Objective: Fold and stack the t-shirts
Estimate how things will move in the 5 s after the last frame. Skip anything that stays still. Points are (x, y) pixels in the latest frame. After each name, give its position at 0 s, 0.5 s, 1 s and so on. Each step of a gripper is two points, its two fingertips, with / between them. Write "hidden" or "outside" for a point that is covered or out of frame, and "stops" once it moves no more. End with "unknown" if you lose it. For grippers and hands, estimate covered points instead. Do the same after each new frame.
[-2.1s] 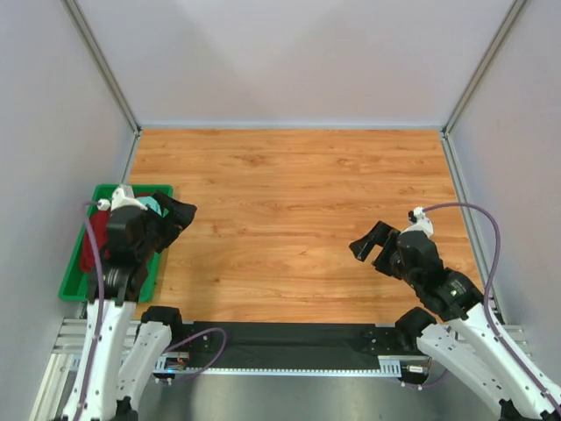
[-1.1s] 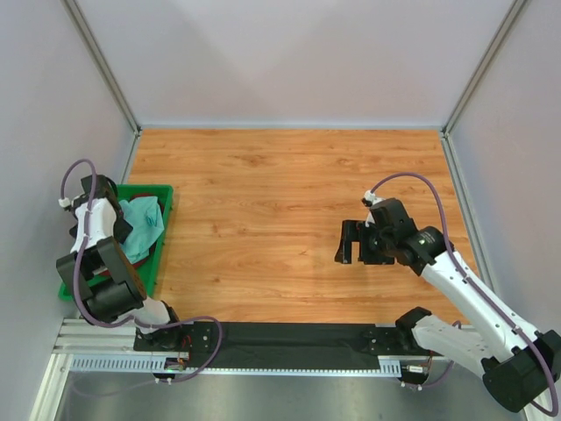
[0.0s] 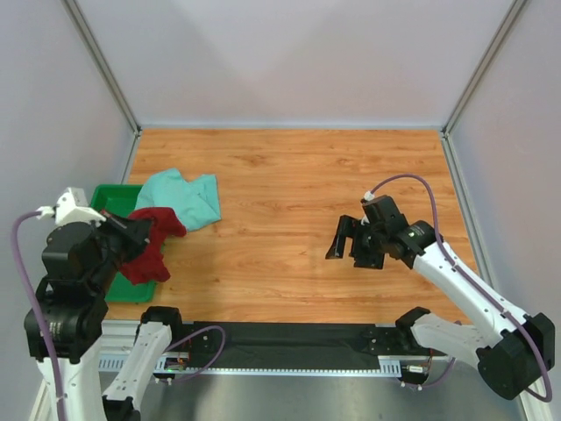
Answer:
dark red t-shirt: (147, 244) (235, 258) (253, 260) (253, 260) (253, 260) (253, 260) (253, 260) (254, 260) (233, 256) (229, 257) (254, 263)
teal t-shirt: (180, 200) (180, 201) (180, 202) (179, 202) (157, 183) (140, 241) (138, 259) stops
robot's left gripper: (149, 218)/(149, 218) (244, 229)/(266, 229) (206, 194)/(231, 189) (208, 212)/(208, 212) (148, 176)/(148, 176) (89, 232)/(123, 225) (209, 254)/(228, 248) (228, 272)/(241, 267) (213, 206)/(213, 206) (217, 191)/(217, 191) (219, 191)/(248, 195)
robot's right gripper: (327, 257)/(353, 265) (326, 254)/(352, 262) (321, 253)/(348, 259) (331, 245)/(357, 252) (327, 248)/(352, 255) (302, 242)/(328, 244) (256, 276)/(276, 267) (276, 272)/(284, 268) (262, 247)/(262, 247) (271, 253)/(274, 251) (306, 258)/(325, 255)

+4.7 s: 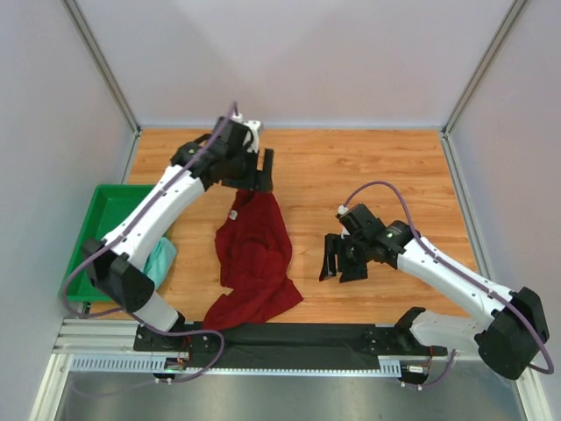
dark red t-shirt: (254, 265) (254, 262) (254, 261) (253, 258) (249, 247) (237, 209) (260, 165) (330, 200) (320, 231) (280, 241) (279, 239)
robot's left gripper: (246, 183)/(270, 187) (206, 219)/(222, 218) (200, 234)/(215, 227) (205, 240)/(221, 232) (214, 230)/(214, 230) (191, 161)/(191, 161) (191, 117)/(191, 117) (234, 152)/(234, 152) (227, 151)/(227, 151) (183, 214)/(202, 211) (207, 243)/(224, 242)
robot's right gripper: (320, 279)/(338, 280) (280, 221)/(296, 218) (257, 189)/(273, 185) (258, 192)/(271, 189) (259, 195)/(260, 195) (276, 143)/(276, 143) (329, 107)/(329, 107) (461, 148)/(461, 148) (314, 72)/(316, 72) (324, 205)/(345, 206) (348, 247)/(367, 256)

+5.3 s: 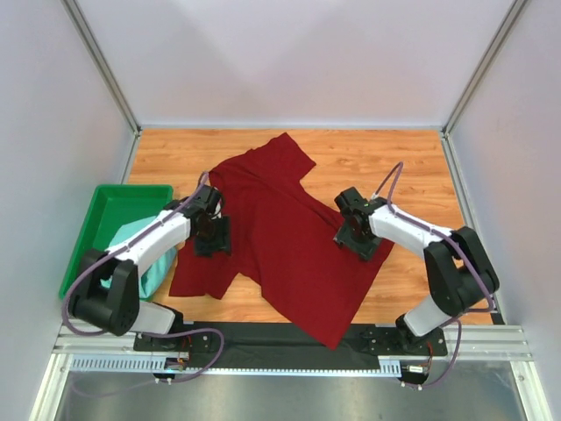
dark red t-shirt: (279, 239) (289, 212) (289, 203) (288, 203) (288, 203) (288, 203) (288, 203) (288, 203) (291, 197) (271, 191) (227, 190)
robot's left gripper: (213, 256)/(230, 254) (241, 236)/(257, 234) (221, 245)/(227, 243) (207, 280)/(217, 274) (213, 284)/(221, 279) (211, 280)/(220, 274) (212, 273)/(212, 273) (206, 260)/(206, 260) (201, 239)/(201, 239) (183, 132)/(183, 132) (48, 111)/(48, 111)
robot's right gripper: (343, 247)/(360, 258) (350, 203)/(366, 210) (359, 210)/(383, 219) (358, 247)/(382, 260) (359, 244)/(382, 257) (358, 245)/(381, 259) (373, 257)/(387, 272) (383, 260)/(391, 273) (385, 260)/(385, 260) (413, 177)/(413, 177) (486, 162)/(486, 162)

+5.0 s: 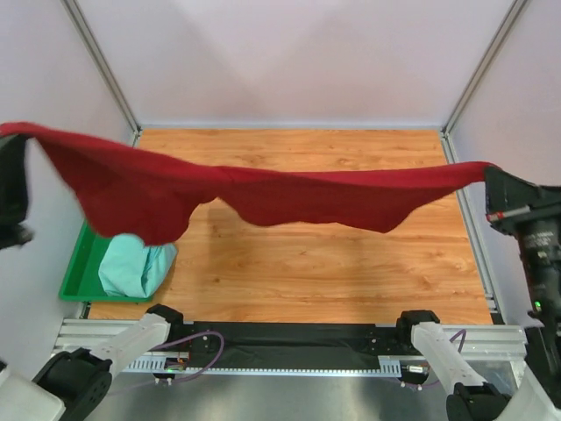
dark red t-shirt: (224, 189) (270, 238) (314, 217) (316, 197) (316, 195) (316, 196) (317, 198) (317, 205) stops
robot's left gripper: (24, 117)/(24, 117) (191, 40)/(191, 40) (254, 118)/(254, 118) (251, 116)/(251, 116) (242, 114)/(242, 114) (251, 110)/(251, 110) (251, 126)/(251, 126) (247, 149)/(247, 149) (241, 159)/(241, 159) (247, 167)/(247, 167) (247, 170)/(247, 170)
robot's right gripper: (492, 164)/(492, 164) (428, 144)/(428, 144) (399, 162)/(399, 162) (401, 156)/(401, 156) (405, 151)/(405, 151) (423, 140)/(423, 140) (418, 151)/(418, 151) (421, 161)/(421, 161) (418, 177)/(419, 177) (386, 173)/(397, 181) (281, 182)/(284, 184)

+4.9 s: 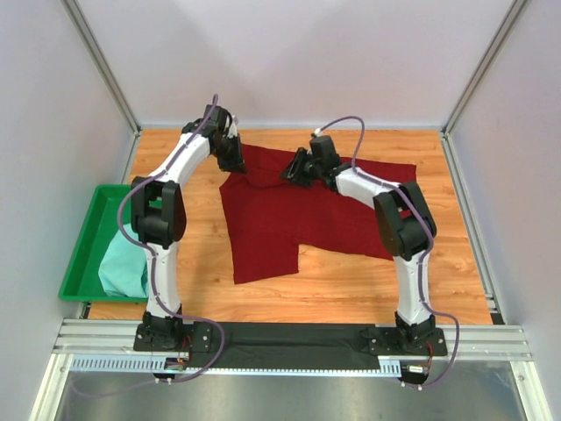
robot's left gripper: (247, 172)/(247, 172) (247, 157)/(247, 157) (249, 159)/(249, 159) (246, 156)/(246, 156) (246, 158)/(246, 158) (245, 161)/(245, 161) (242, 170)/(242, 170) (243, 186)/(243, 186) (243, 187)/(243, 187) (244, 198)/(244, 198) (235, 173)/(242, 170)
robot's right gripper: (282, 176)/(288, 179) (281, 178)/(283, 180) (280, 179)/(283, 181) (280, 182)/(284, 185) (276, 179)/(279, 182) (277, 181)/(277, 181) (282, 176)/(282, 176) (282, 190)/(282, 190) (286, 193)/(286, 193) (288, 196)/(289, 197) (308, 193)/(314, 198)

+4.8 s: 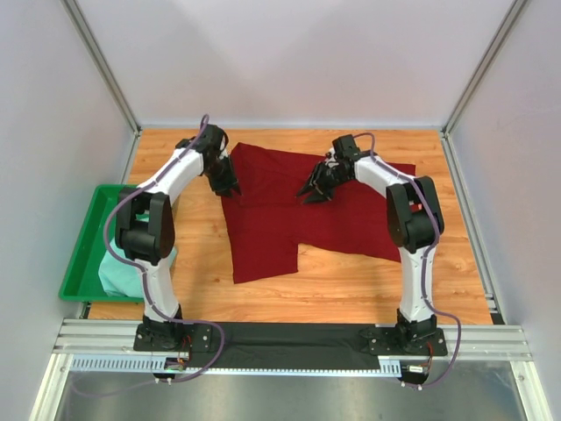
dark red t-shirt: (316, 206) (316, 206) (306, 203) (301, 201) (300, 201) (300, 201) (300, 201) (299, 201) (298, 202) (300, 210) (305, 194)
robot's left gripper: (234, 196)/(241, 193) (246, 154)/(251, 152) (236, 158)/(240, 155) (219, 151)/(233, 147) (215, 243)/(226, 240) (212, 271)/(223, 266) (222, 268)/(222, 268) (217, 262)/(217, 262) (218, 264)/(218, 264) (214, 270)/(214, 270) (238, 175)/(238, 175)
robot's right gripper: (297, 196)/(303, 202) (355, 179)/(365, 184) (386, 180)/(396, 185) (388, 173)/(400, 178) (376, 227)/(389, 236) (373, 246)/(385, 257) (388, 251)/(398, 264) (392, 248)/(398, 258) (395, 250)/(395, 250) (403, 261)/(403, 261) (406, 212)/(406, 212)

